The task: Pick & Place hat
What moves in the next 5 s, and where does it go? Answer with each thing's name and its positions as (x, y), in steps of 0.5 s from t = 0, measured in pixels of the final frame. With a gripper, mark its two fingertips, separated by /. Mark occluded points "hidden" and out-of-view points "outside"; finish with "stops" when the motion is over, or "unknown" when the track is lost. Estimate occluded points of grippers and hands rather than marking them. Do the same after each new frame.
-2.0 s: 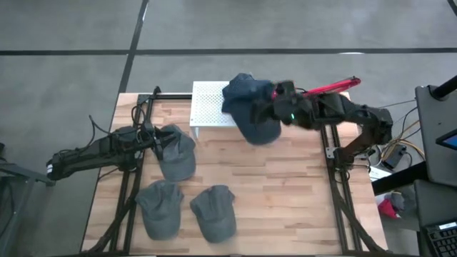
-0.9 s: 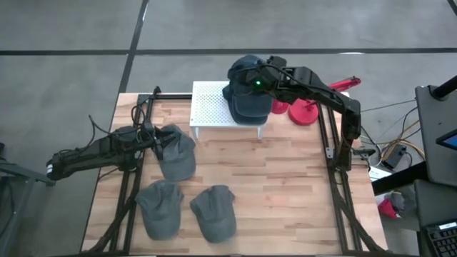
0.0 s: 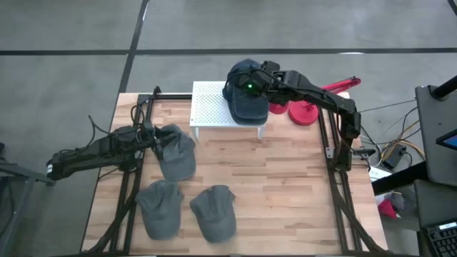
robot's right gripper: (253, 80)/(254, 80) (250, 79)/(250, 79) (249, 84)/(249, 84) (249, 86)/(250, 86) (247, 86)/(253, 87) (246, 71)/(251, 72) (245, 71)/(248, 71) (249, 68)/(251, 68) (265, 105)/(267, 104) (279, 129)/(279, 128) (274, 141)/(274, 140)

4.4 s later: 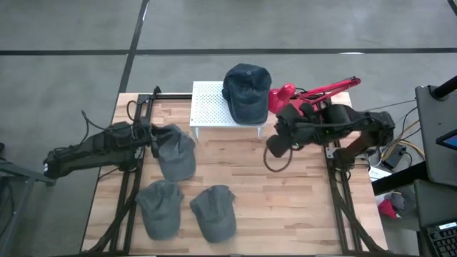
robot's left gripper: (173, 129)/(175, 133) (172, 128)/(175, 132) (181, 134)/(185, 139) (187, 145)/(191, 150) (174, 152)/(180, 155) (172, 154)/(179, 156) (175, 155)/(182, 157) (175, 151)/(182, 153) (170, 150)/(183, 151) (174, 154)/(186, 154) (179, 159)/(190, 158)
robot's right gripper: (274, 126)/(275, 125) (275, 139)/(276, 138) (280, 145)/(280, 145) (291, 143)/(291, 142) (290, 146)/(290, 145) stops

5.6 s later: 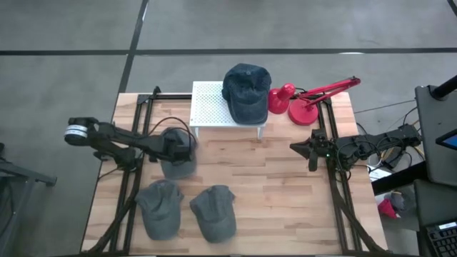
gray cap: (177, 153) (166, 136) (165, 111) (177, 94) (190, 93) (202, 93) (207, 96) (207, 96) stops
robot's left gripper: (184, 155)/(184, 155) (172, 139)/(172, 139) (167, 110)/(167, 110) (182, 93)/(182, 93) (197, 88)/(197, 88) (206, 92)/(206, 92) (210, 95)/(210, 95) (211, 96)/(212, 96) (211, 97)/(212, 97) stops

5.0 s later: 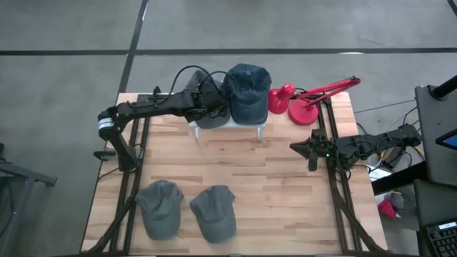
robot's left gripper: (210, 96)/(215, 97) (207, 93)/(215, 96) (204, 100)/(212, 103) (187, 138)/(194, 141) (174, 165)/(182, 167) (164, 188)/(173, 190) (158, 206)/(168, 207) (155, 210)/(169, 211) (156, 209)/(171, 210) (161, 212)/(172, 212) (169, 209)/(170, 209)

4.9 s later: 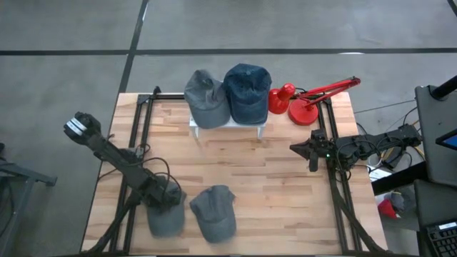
gray cap: (164, 208) (171, 182) (179, 156) (186, 120) (194, 79) (201, 77) (204, 81) (205, 86) (206, 88) stops
robot's left gripper: (168, 210)/(169, 210) (164, 194)/(164, 194) (175, 159)/(175, 159) (179, 114)/(179, 114) (189, 75)/(190, 75) (204, 75)/(204, 75) (197, 77)/(197, 77) (205, 84)/(205, 84) (201, 81)/(201, 81) (205, 88)/(205, 88) (205, 90)/(208, 89)

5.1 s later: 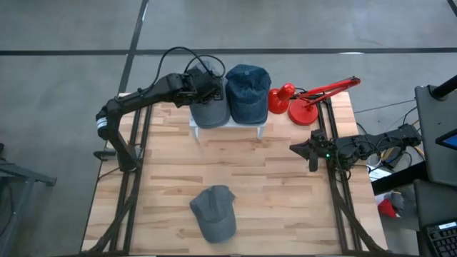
robot's left gripper: (204, 90)/(209, 89) (200, 87)/(208, 86) (201, 82)/(208, 82) (203, 81)/(211, 81) (199, 76)/(207, 77) (195, 72)/(203, 74) (203, 95)/(209, 98) (215, 136)/(221, 141) (222, 175)/(229, 177) (222, 203)/(230, 202) (217, 209)/(225, 207)

